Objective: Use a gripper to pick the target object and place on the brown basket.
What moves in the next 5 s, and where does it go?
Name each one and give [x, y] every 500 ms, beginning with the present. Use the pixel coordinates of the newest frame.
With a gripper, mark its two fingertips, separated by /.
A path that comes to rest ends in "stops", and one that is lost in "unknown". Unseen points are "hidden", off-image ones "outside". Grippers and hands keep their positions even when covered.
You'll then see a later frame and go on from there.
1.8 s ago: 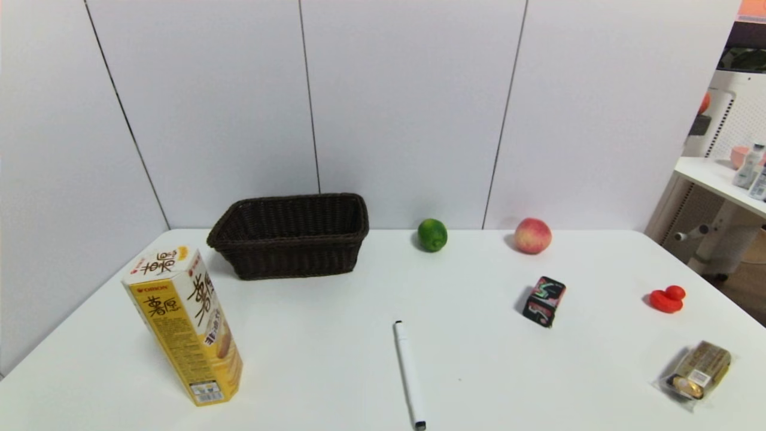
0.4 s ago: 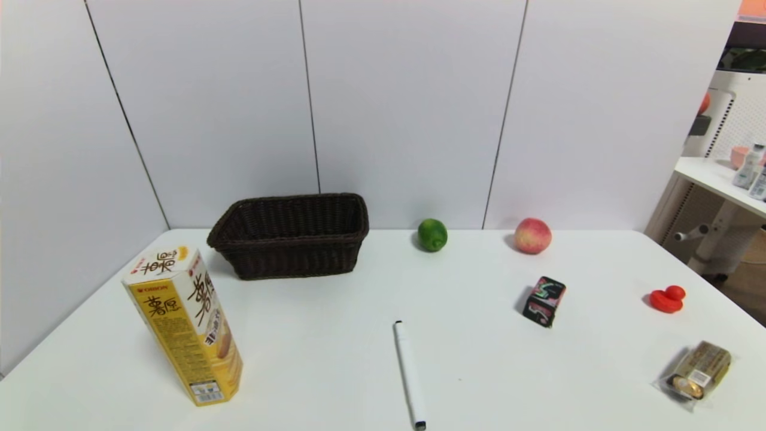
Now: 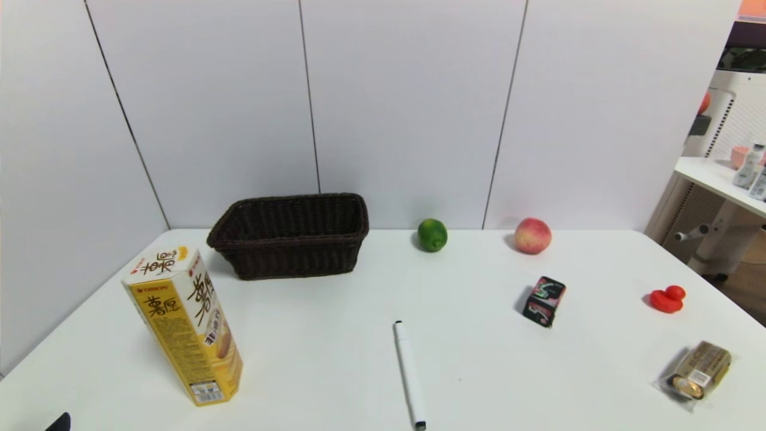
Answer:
yellow potato chip box: [187, 327] [187, 327] [187, 327] [187, 327] [187, 327] [187, 327] [187, 327] [187, 327] [187, 327] [188, 328] [193, 281]
black robot gripper: [67, 415]/[0, 385] [94, 369]/[8, 335] [133, 353]/[67, 311] [134, 349]/[71, 302] [142, 340]/[79, 293] [155, 325]/[90, 288] [168, 314]/[100, 288] [192, 300]/[126, 278] [216, 287]/[151, 268] [213, 283]/[173, 271] [214, 236]/[175, 227]

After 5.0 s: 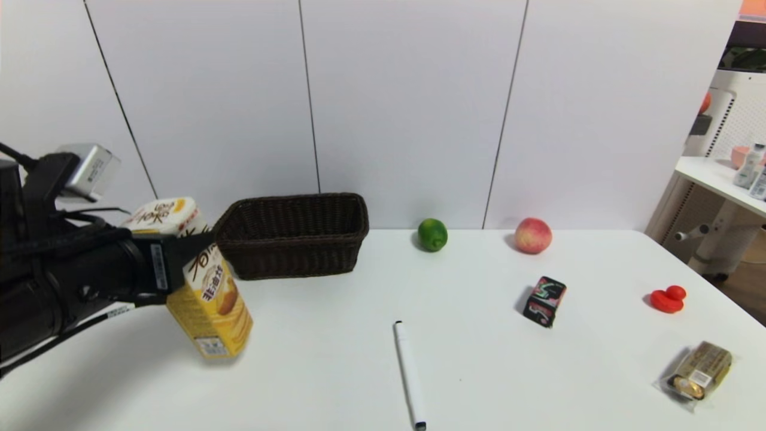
yellow potato chip box: [193, 281] [227, 172] [270, 154] [296, 178] [298, 196] [299, 206] stops
black robot gripper: [214, 236]/[175, 227] [242, 130]/[206, 128] [285, 118]/[254, 117] [311, 135]/[282, 134] [321, 150]/[282, 147] [308, 145]/[259, 142] [257, 147]/[199, 142] [177, 251]/[101, 231] [113, 383]/[26, 360] outside outside

